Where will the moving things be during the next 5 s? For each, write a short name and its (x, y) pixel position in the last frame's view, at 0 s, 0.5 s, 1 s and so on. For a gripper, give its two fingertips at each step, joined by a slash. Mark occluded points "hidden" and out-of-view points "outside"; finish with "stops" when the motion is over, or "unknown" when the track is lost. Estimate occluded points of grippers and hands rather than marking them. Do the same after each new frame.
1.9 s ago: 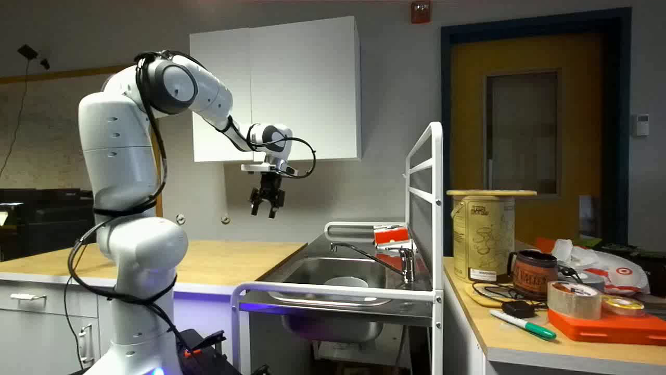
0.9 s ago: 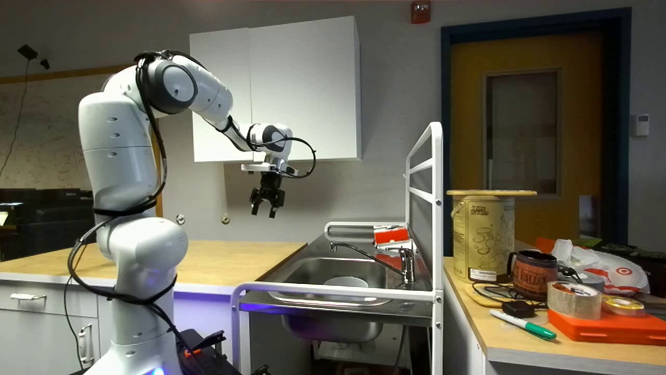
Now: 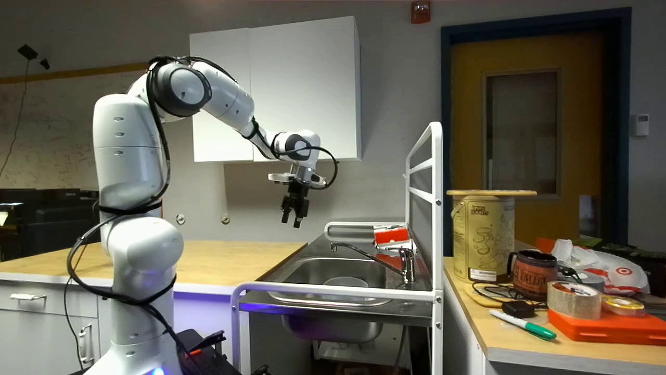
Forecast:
gripper: (296, 227)/(284, 223) (311, 229)/(304, 222) (322, 230)/(320, 223) (326, 240)/(328, 234) (328, 252)/(332, 246) (327, 262)/(330, 258) (328, 261)/(329, 260) (329, 257)/(330, 257) (329, 251)/(330, 250) (328, 241)/(328, 241) (327, 227)/(326, 227)

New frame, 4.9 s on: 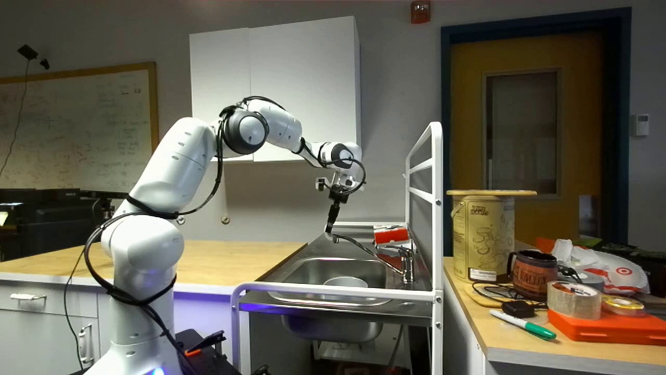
gripper: (328, 232)/(327, 232) (331, 219)/(330, 218) (335, 234)/(337, 233) (329, 248)/(333, 246) (328, 252)/(330, 252) (329, 252)/(329, 252) (329, 246)/(329, 246) (329, 236)/(329, 236) (333, 231)/(334, 231) (338, 236)/(342, 235) (333, 246)/(338, 245)

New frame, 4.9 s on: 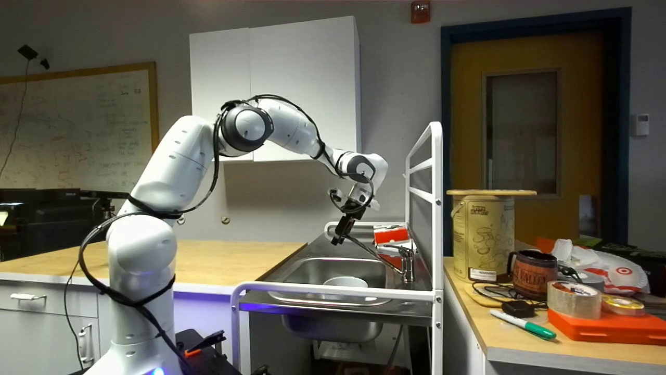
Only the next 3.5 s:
gripper: (334, 244)/(339, 243) (335, 252)/(340, 250) (341, 255)/(346, 253) (341, 258)/(344, 256) (342, 255)/(342, 255) (341, 248)/(341, 248) stops

